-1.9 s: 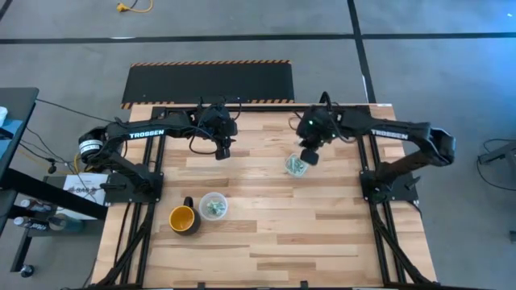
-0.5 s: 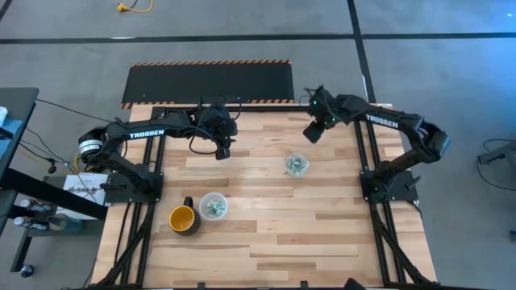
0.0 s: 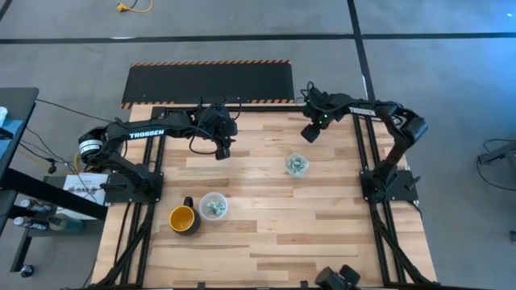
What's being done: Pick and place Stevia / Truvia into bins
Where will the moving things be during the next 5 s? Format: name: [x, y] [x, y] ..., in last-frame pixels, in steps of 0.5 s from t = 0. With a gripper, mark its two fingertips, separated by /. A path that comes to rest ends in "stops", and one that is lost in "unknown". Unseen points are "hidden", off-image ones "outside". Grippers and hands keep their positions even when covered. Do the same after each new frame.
robot's right gripper: [310, 132]/[315, 127] [308, 134]/[314, 128] [310, 132]/[313, 129] [310, 131]/[310, 131] [305, 141]/[305, 141] [305, 155]/[305, 155] [304, 150]/[306, 147] [319, 121]/[322, 120] [324, 120]/[328, 119] [324, 114]/[334, 114] [328, 115]/[336, 116]

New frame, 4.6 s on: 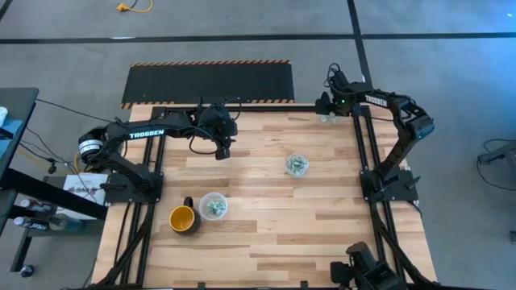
green-white sweetener packet: [333, 118] hidden hidden hidden hidden hidden hidden hidden [293, 161] stops
robot's right gripper: [325, 114]/[334, 114] [329, 116]/[338, 118] [328, 120]/[336, 121] [326, 119]/[332, 120] [325, 120]/[325, 120] [318, 122]/[318, 122] [309, 127]/[309, 127] [299, 165]/[299, 165] [299, 167]/[299, 167] [297, 170]/[297, 170] [297, 170]/[299, 165]

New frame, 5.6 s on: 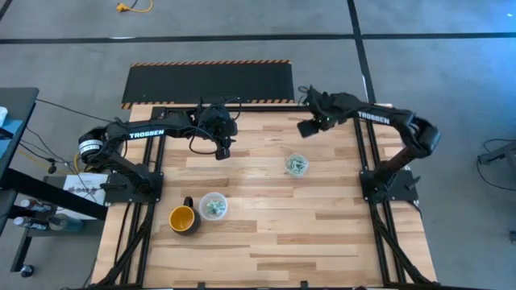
green-white sweetener packet: hidden hidden hidden [318, 123] hidden hidden hidden [292, 164] stops
robot's right gripper: [312, 131]/[318, 128] [317, 122]/[323, 121] [313, 124]/[319, 123] [318, 125]/[323, 123] [318, 125]/[319, 124] [317, 122]/[317, 122] [306, 149]/[306, 149] [303, 162]/[303, 162] [301, 163]/[302, 162] [300, 165]/[302, 159] [303, 160]/[305, 154]

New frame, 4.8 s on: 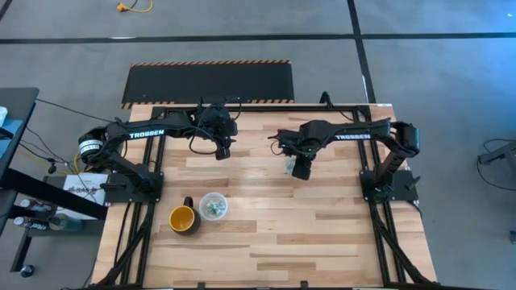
robot's left gripper: [235, 135]/[236, 140] [235, 135]/[236, 140] [235, 135]/[236, 140] [238, 132]/[239, 137] [240, 131]/[241, 136] [254, 132]/[255, 136] [233, 104]/[233, 110] [177, 103]/[178, 110] [159, 115]/[160, 121] [152, 123]/[153, 129] [161, 128]/[161, 133]
robot's right gripper: [302, 165]/[303, 159] [304, 149]/[305, 146] [313, 153]/[313, 153] [347, 140]/[347, 140] [360, 141]/[360, 141] [339, 147]/[339, 147] [332, 152]/[332, 152] [329, 154]/[329, 154] [325, 157]/[325, 157] stops

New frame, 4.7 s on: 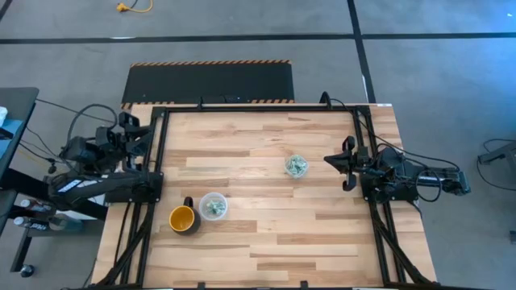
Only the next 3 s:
robot's left gripper: [153, 125]/[153, 131] [172, 132]/[172, 137] [185, 139]/[186, 144] [199, 150]/[200, 154] stops

